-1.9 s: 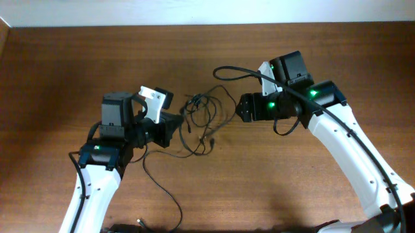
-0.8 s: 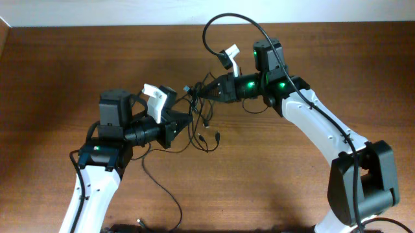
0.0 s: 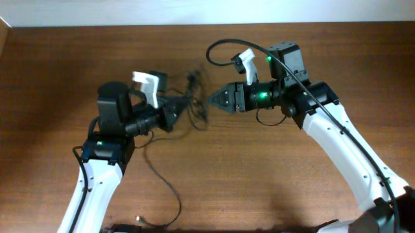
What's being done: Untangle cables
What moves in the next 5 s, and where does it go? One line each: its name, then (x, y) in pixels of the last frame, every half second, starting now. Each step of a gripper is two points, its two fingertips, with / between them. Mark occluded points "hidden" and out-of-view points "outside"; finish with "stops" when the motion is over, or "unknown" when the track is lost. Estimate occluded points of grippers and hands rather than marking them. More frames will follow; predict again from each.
tangled black cables: (188, 120) (192, 122) (199, 126) (207, 133) (209, 138) (200, 140) (197, 141) (197, 141) (194, 141) (190, 140) (186, 139)
robot's left gripper: (191, 101)/(191, 101) (199, 113)/(199, 113) (194, 109)/(194, 109) (198, 114)/(198, 114) (214, 126)/(214, 126) (181, 111)/(206, 112) (172, 125)/(179, 123) (175, 121)/(181, 121) (175, 123)/(175, 123) (183, 99)/(183, 99) (189, 101)/(189, 101)
robot's right gripper: (209, 100)/(220, 99) (206, 81)/(219, 87) (202, 111)/(202, 111) (282, 109)/(282, 109) (299, 138)/(316, 146) (274, 124)/(293, 133) (256, 116)/(277, 125) (256, 116)/(277, 125) (258, 116)/(280, 125) (220, 117)/(238, 119) (185, 124)/(200, 128)

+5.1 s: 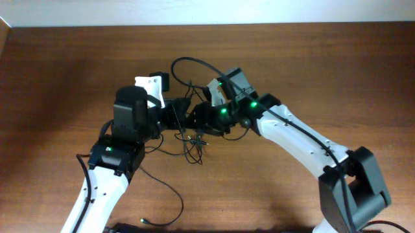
tangled black cables: (185, 139) (175, 137) (169, 134) (168, 131) (170, 131) (171, 131) (170, 136) (179, 136) (192, 134) (194, 133) (203, 134)
robot's left gripper: (189, 101)/(189, 101) (160, 103)/(160, 103) (126, 103)/(126, 103) (137, 88)/(137, 88) (145, 93)/(145, 93) (154, 95)/(154, 95) (152, 108)/(152, 108) (152, 109)/(152, 109) (152, 121)/(168, 110) (187, 123)/(195, 118) (214, 115)/(213, 125)
robot's right gripper: (184, 125)/(194, 129) (215, 113)/(215, 113) (279, 113)/(285, 117) (238, 120)/(250, 126) (183, 124)/(197, 138) (182, 117)/(182, 117) (187, 112)/(206, 123) (182, 133)/(182, 134) (193, 94)/(193, 94) (200, 91)/(200, 91) (208, 102)/(208, 102)

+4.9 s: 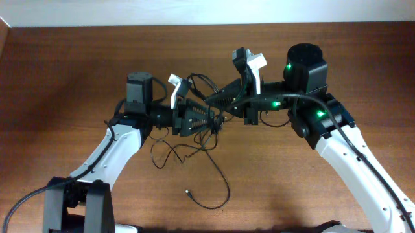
tangled black cables: (202, 133) (209, 144) (211, 139) (209, 141) (210, 143) (211, 148) (207, 152) (207, 152) (206, 151) stops
robot's left gripper: (214, 115)/(214, 123) (223, 117)/(225, 129) (241, 112)/(246, 118) (228, 103)/(228, 103) (199, 102)/(199, 102) (195, 110)/(195, 110) (186, 120)/(186, 120) (186, 120)/(186, 120) (186, 120)/(186, 120) (174, 127)/(198, 123) (197, 133)/(215, 111)
robot's right gripper: (208, 101)/(208, 101) (208, 103)/(208, 103) (203, 102)/(203, 101) (198, 101)/(198, 101) (226, 92)/(226, 92) (228, 108)/(246, 108) (233, 120)/(237, 121) (216, 126)/(220, 128) (214, 128)/(218, 131) (219, 128)/(219, 128) (222, 122)/(222, 122)

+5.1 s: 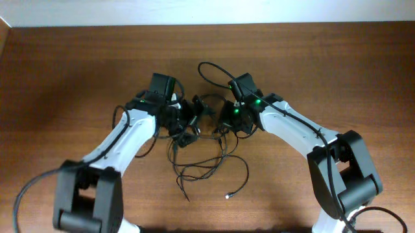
tangled black cables: (206, 149) (207, 151) (207, 148) (210, 146) (212, 144) (217, 142) (219, 138) (220, 136) (220, 136) (216, 135) (203, 144)
robot's left gripper: (198, 137)/(214, 112) (215, 137)/(215, 137) (214, 131)/(214, 131) (218, 124)/(218, 124) (217, 126)/(217, 126) (235, 111)/(235, 111) (232, 109)/(232, 109) (233, 100)/(233, 100) (232, 101)/(232, 101) (223, 104)/(223, 104) (195, 126)/(195, 126)
robot's right gripper: (223, 122)/(223, 123) (221, 126)/(221, 126) (234, 107)/(234, 107) (218, 109)/(218, 109) (221, 112)/(236, 112) (249, 106)/(260, 112) (263, 114)/(280, 129) (231, 107)/(239, 123) (229, 96)/(235, 100) (249, 92)/(249, 92) (234, 119)/(240, 124)

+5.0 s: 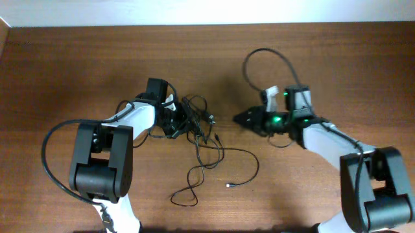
tangled black cables: (203, 144) (203, 144) (203, 144) (193, 144) (191, 144) (195, 140) (197, 137) (199, 137) (203, 137) (216, 137) (214, 136)
robot's left gripper: (195, 126)/(195, 126) (194, 126)/(194, 126) (194, 125)/(194, 125) (173, 132)/(173, 132) (176, 111)/(176, 111) (198, 113)/(198, 113) (199, 106)/(199, 106) (201, 106)/(201, 106) (182, 104)/(182, 104) (210, 115)/(210, 115) (197, 111)/(197, 111)
robot's right gripper: (234, 119)/(240, 124) (201, 111)/(208, 121) (193, 112)/(193, 113) (219, 106)/(219, 107) (222, 115)/(226, 115) (206, 133)/(213, 127) (194, 128)/(207, 120) (202, 117)/(202, 117) (240, 110)/(240, 110) (244, 86)/(244, 86) (233, 98)/(252, 94)

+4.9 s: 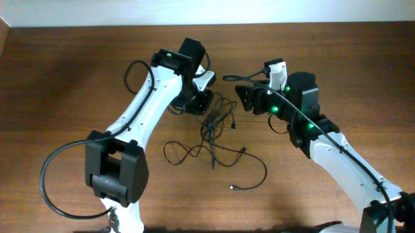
tangled black cables: (215, 136) (210, 135) (208, 134) (208, 134) (207, 134) (207, 134) (207, 136) (207, 136) (202, 135) (180, 136) (185, 135)
robot's left gripper: (203, 113)/(203, 113) (197, 106)/(197, 106) (197, 106)/(197, 106) (197, 106)/(197, 106) (197, 106)/(197, 106) (197, 105)/(197, 105) (197, 105)/(197, 105) (197, 106)/(197, 106) (198, 101)/(222, 109) (155, 106)/(185, 98) (148, 135)/(161, 129)
robot's right gripper: (237, 88)/(255, 83) (227, 126)/(243, 128) (218, 109)/(225, 117) (208, 112)/(214, 122) (214, 112)/(220, 120) (205, 107)/(212, 115) (205, 111)/(211, 118) (219, 131)/(221, 133) (266, 140)/(267, 141) (279, 136)/(284, 139) (277, 135)/(287, 141)

